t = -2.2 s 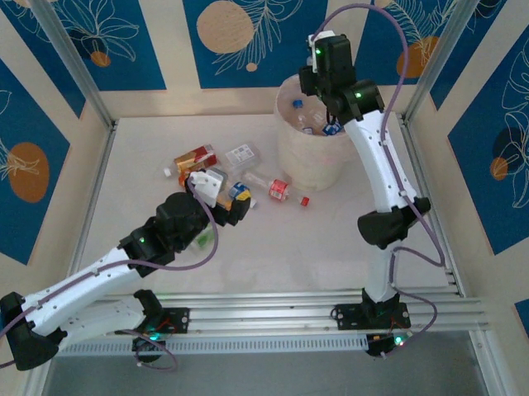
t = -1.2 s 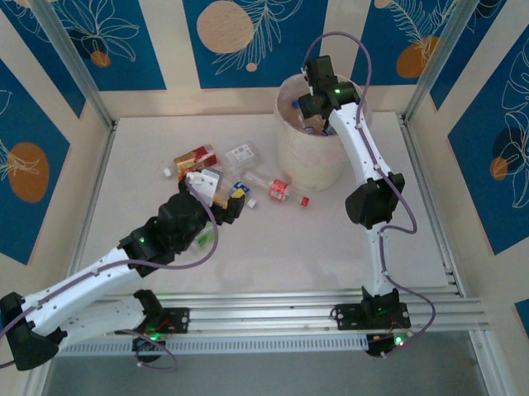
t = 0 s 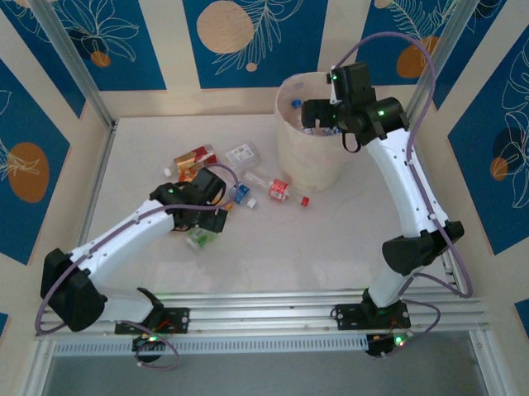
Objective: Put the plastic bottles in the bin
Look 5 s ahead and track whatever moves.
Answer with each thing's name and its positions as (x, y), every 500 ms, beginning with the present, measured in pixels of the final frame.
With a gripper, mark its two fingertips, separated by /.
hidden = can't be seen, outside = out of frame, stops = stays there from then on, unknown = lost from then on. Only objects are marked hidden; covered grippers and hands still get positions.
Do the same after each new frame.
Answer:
green-label bottle: (205, 233) (205, 233) (205, 233) (207, 234) (208, 235) (221, 213) (238, 187) (251, 177) (260, 177) (260, 175) (282, 139)
robot's left gripper: (186, 210)/(216, 219) (184, 223)/(213, 233) (188, 233)/(214, 243) (198, 235)/(220, 243) (202, 238)/(217, 243) (209, 220)/(223, 224) (232, 194)/(243, 200) (252, 183)/(260, 191) (256, 184)/(263, 191) (253, 178)/(268, 194) (238, 171)/(257, 187)
robot's right gripper: (310, 113)/(345, 111) (310, 138)/(345, 138) (310, 136)/(346, 138) (310, 135)/(345, 137) (310, 136)/(345, 137) (305, 138)/(339, 139) (276, 147)/(299, 148) (260, 151)/(274, 150) (247, 150)/(257, 147) (249, 151)/(254, 149) (271, 107)/(279, 105)

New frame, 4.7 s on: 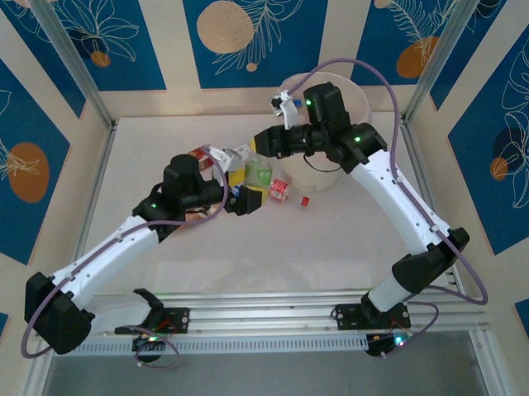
green-label bottle: (262, 172) (296, 117) (307, 108) (307, 115) (307, 120) (308, 123) stops
robot's left gripper: (250, 176)/(267, 192) (234, 172)/(255, 188) (228, 174)/(251, 188) (224, 175)/(248, 188) (221, 175)/(246, 187) (212, 177)/(240, 187) (185, 183)/(217, 184) (164, 223)/(187, 202) (170, 231)/(183, 204) (178, 232)/(189, 206) (177, 232)/(185, 213)
robot's right gripper: (252, 144)/(258, 142) (292, 85)/(301, 83) (311, 71)/(320, 71) (302, 95)/(310, 95) (298, 107)/(309, 107) (306, 110)/(329, 109) (314, 107)/(348, 108) (313, 120)/(348, 121) (307, 120)/(341, 121) stops

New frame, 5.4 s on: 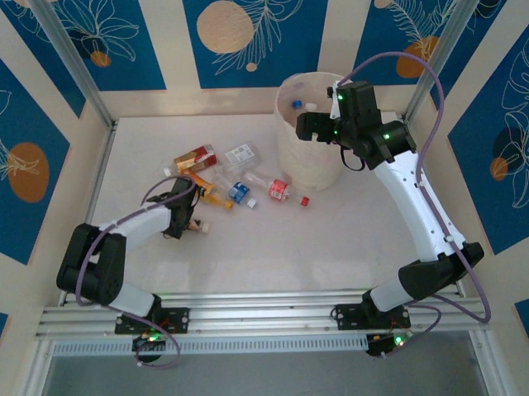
brown coffee bottle: (182, 222) (177, 196) (216, 164) (245, 156) (255, 150) (257, 149) (278, 116) (300, 83) (295, 77) (300, 92) hidden
robot's left gripper: (175, 229)/(181, 215) (166, 197)/(177, 185) (213, 160)/(227, 159) (248, 148)/(259, 157) (260, 143)/(267, 154) (260, 143)/(269, 156) (252, 135)/(269, 158) (230, 137)/(253, 157) (221, 140)/(246, 157) (220, 144)/(246, 161) (219, 144)/(245, 160)
robot's right gripper: (303, 124)/(337, 125) (298, 124)/(331, 125) (282, 124)/(309, 123) (263, 130)/(282, 128) (246, 144)/(260, 138) (244, 143)/(253, 140) (250, 129)/(261, 124) (294, 72)/(309, 69) (286, 66)/(301, 62) (296, 86)/(309, 86) (305, 89)/(329, 96)

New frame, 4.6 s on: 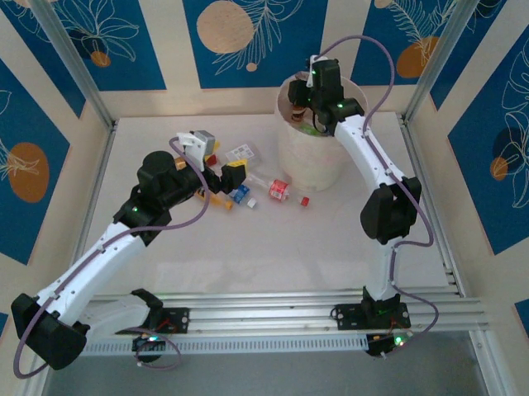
orange juice bottle: (203, 189) (203, 189) (203, 189) (203, 189) (203, 189) (203, 189) (203, 194) (197, 201) (195, 202) (191, 202) (197, 191)
robot's left gripper: (220, 144)/(246, 161) (218, 144)/(245, 160) (204, 143)/(234, 150) (184, 172)/(211, 160) (186, 189)/(209, 174) (188, 191)/(203, 178) (189, 197)/(204, 184) (189, 204)/(201, 192) (190, 203)/(198, 195) (187, 202)/(195, 194) (188, 183)/(197, 176)
robot's right gripper: (296, 87)/(309, 88) (307, 88)/(332, 96) (315, 78)/(347, 85) (323, 96)/(356, 104) (322, 139)/(355, 145) (319, 142)/(353, 148) (316, 142)/(349, 148) (313, 140)/(347, 147) (314, 141)/(347, 148) (314, 148)/(347, 155) (310, 150)/(344, 156)

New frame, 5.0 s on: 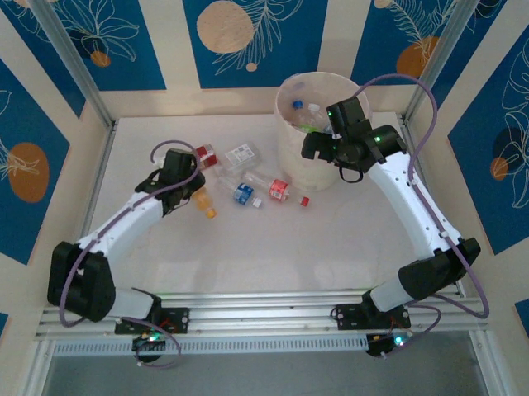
orange juice bottle: (197, 191) (223, 166) (245, 162) (254, 162) (256, 162) (285, 121) (322, 75) hidden (344, 110) stops
robot's left gripper: (188, 184)/(197, 177) (222, 154)/(233, 154) (250, 155)/(258, 160) (265, 154)/(271, 162) (265, 152)/(274, 164) (245, 142)/(265, 162) (224, 146)/(250, 161) (220, 148)/(247, 162) (214, 148)/(243, 160) (201, 152)/(232, 158) (196, 151)/(228, 154)
robot's right gripper: (311, 150)/(344, 156) (295, 143)/(325, 149) (278, 134)/(301, 137) (253, 143)/(273, 140) (247, 146)/(260, 145) (268, 114)/(285, 111) (315, 49)/(338, 45) (331, 69)/(352, 63) (325, 86)/(344, 79) (312, 90)/(342, 77) (309, 82)/(343, 72)

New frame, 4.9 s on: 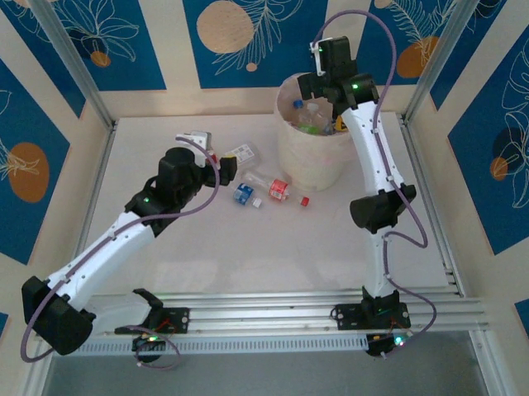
red and gold label bottle: (193, 161) (193, 161) (193, 161) (193, 161) (193, 161) (192, 160) (189, 167) (185, 174) (189, 152) (216, 142) (242, 132)
robot's left gripper: (199, 152)/(231, 157) (173, 152)/(205, 150) (177, 143)/(204, 152) (178, 148)/(201, 161) (179, 155)/(199, 166) (181, 158)/(196, 166) (179, 165)/(193, 172) (173, 175)/(189, 179) (178, 158)/(195, 157) (223, 140)/(238, 142) (243, 135)/(257, 140)
robot's right gripper: (309, 83)/(342, 72) (317, 100)/(353, 99) (320, 163)/(354, 165) (317, 193)/(351, 196) (316, 194)/(349, 198) (309, 195)/(341, 199) (304, 193)/(337, 195) (300, 189)/(332, 192) (283, 165)/(314, 169) (266, 125)/(292, 129) (250, 117)/(277, 117)

